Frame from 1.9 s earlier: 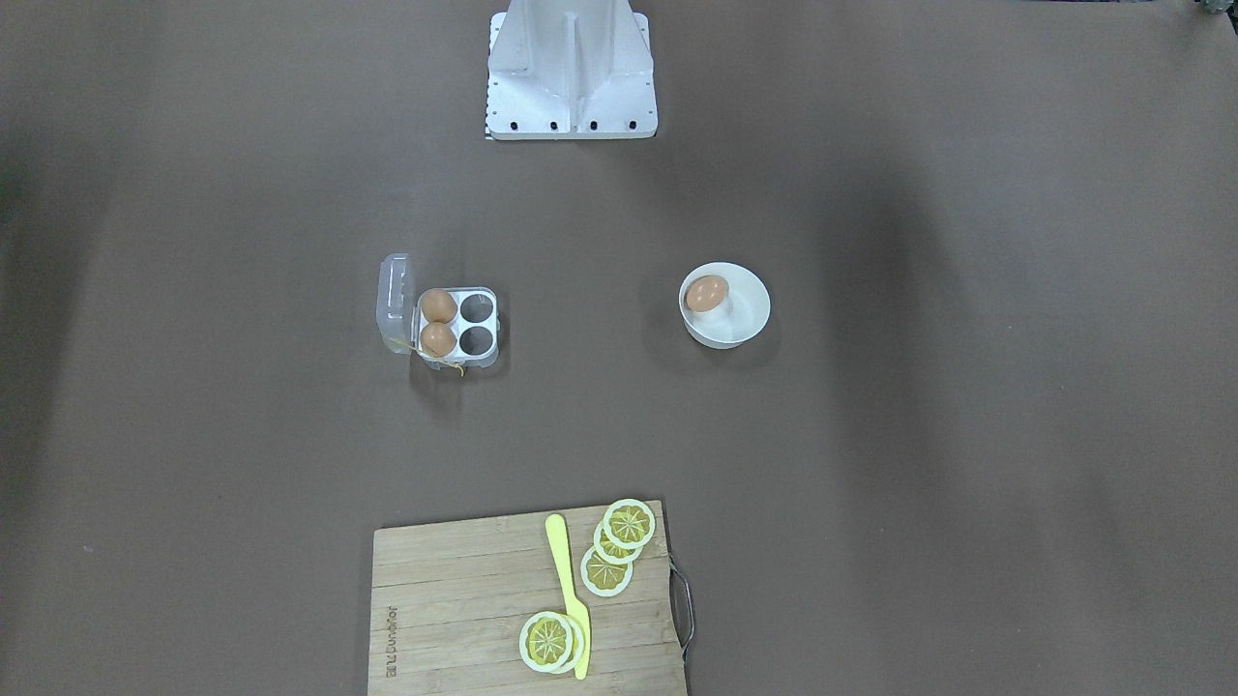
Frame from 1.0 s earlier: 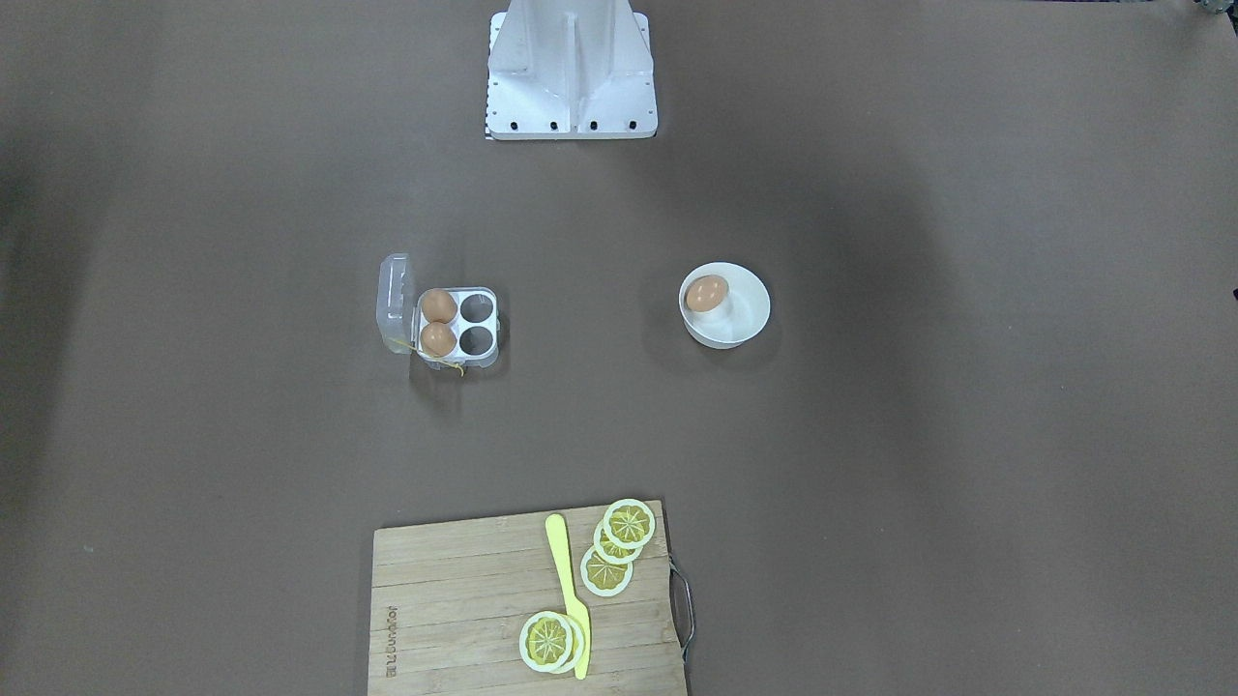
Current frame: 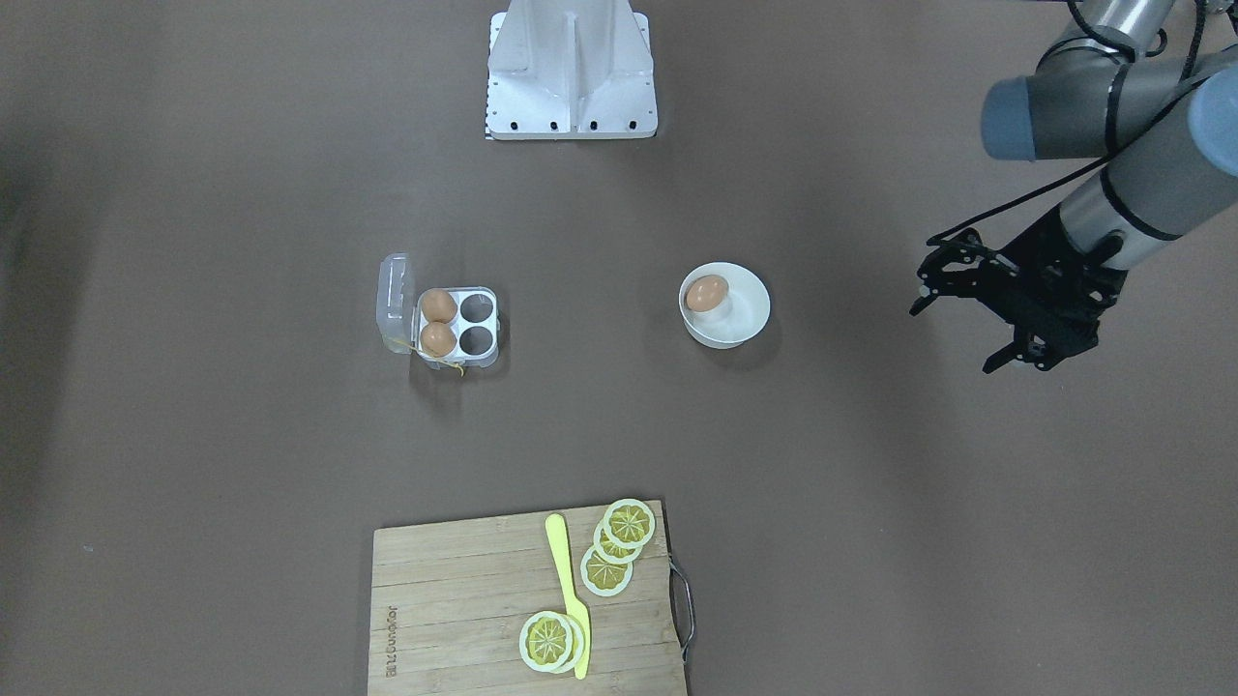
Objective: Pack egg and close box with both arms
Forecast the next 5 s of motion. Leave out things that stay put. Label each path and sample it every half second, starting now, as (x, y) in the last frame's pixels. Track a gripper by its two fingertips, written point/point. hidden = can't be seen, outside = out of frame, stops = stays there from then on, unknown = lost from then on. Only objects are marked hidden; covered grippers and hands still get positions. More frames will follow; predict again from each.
robot's left gripper: (984, 365)/(917, 313) (869, 359)/(813, 303) (799, 349)/(754, 298) (775, 339)/(738, 294) (759, 332)/(725, 288) (751, 334)/(718, 291) (745, 330)/(715, 290) (736, 324)/(708, 285) stops

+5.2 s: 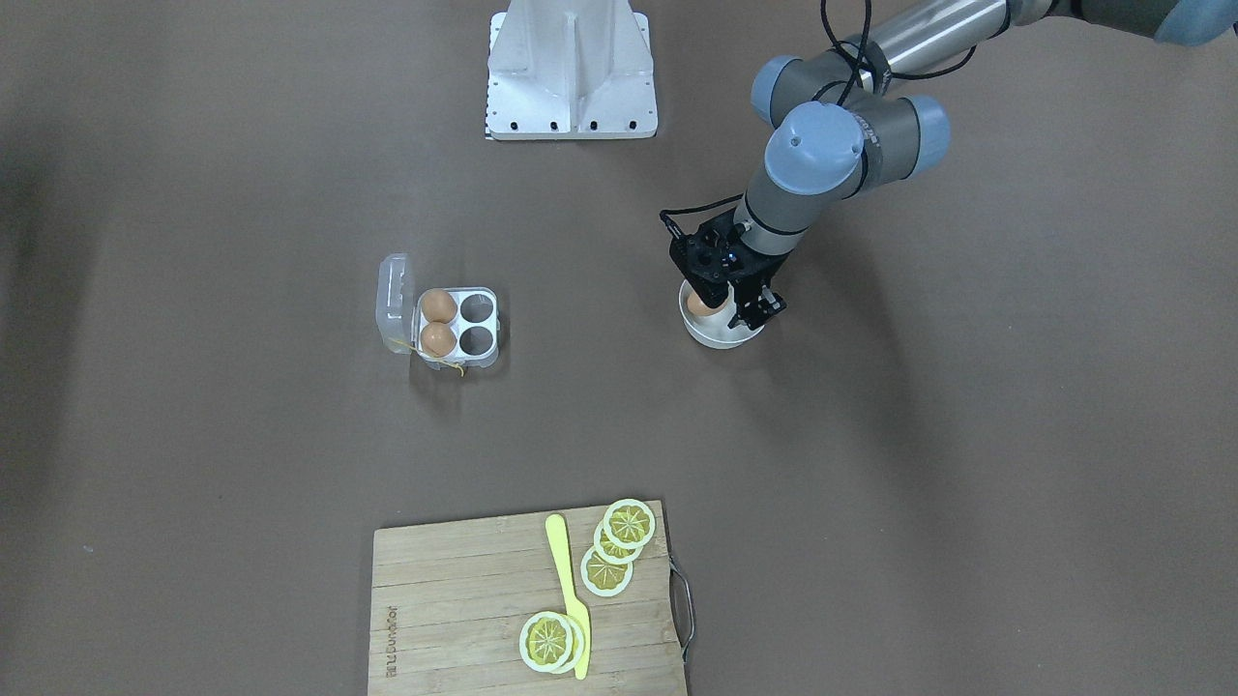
brown egg: (706, 302) (710, 304) (714, 306) (713, 308) (711, 309) (708, 306) (702, 302) (682, 295) (630, 302) (571, 312) (516, 321)
robot's left gripper: (733, 324)/(705, 286) (735, 327)/(707, 289) (732, 327)/(707, 292) (730, 326)/(709, 297) (725, 323)/(707, 298) (721, 319)/(703, 294) (717, 317)/(699, 292) (697, 312)/(679, 284) (646, 309)/(626, 280) (583, 324)/(562, 294) (531, 337)/(511, 307)

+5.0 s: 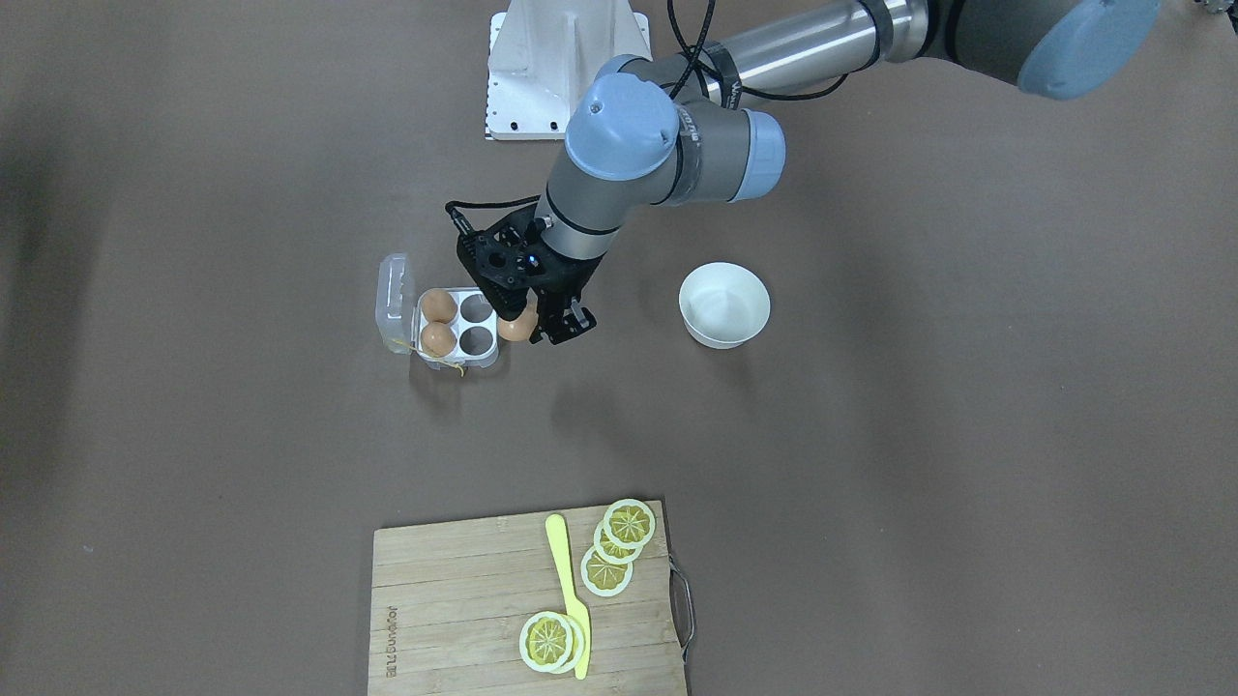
brown egg: (518, 321) (495, 317) (473, 313) stops
robot's left gripper: (534, 337)/(514, 307) (504, 340)/(485, 312) (489, 325)/(471, 297) (481, 316)/(463, 289) (482, 317)/(456, 280) (487, 325)/(451, 272) (545, 360)/(499, 302) (716, 408)/(660, 347) (972, 473)/(886, 419) outside/(1188, 438) outside

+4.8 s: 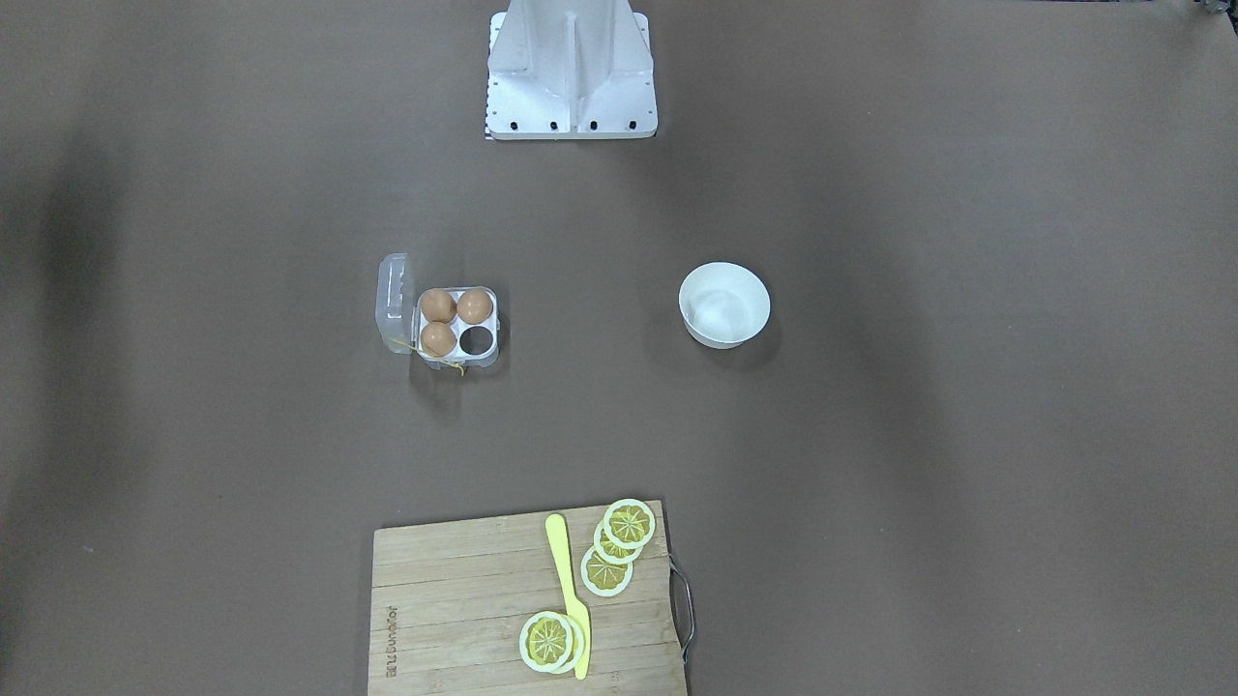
robot's right gripper: outside (4, 313)/outside (145, 313)/(145, 313) (262, 285)/(262, 285) (334, 303)/(334, 303) (362, 314)/(362, 314) (410, 302)/(410, 302) (459, 307)/(458, 307) (388, 354)/(332, 380) (114, 434)/(32, 467) outside

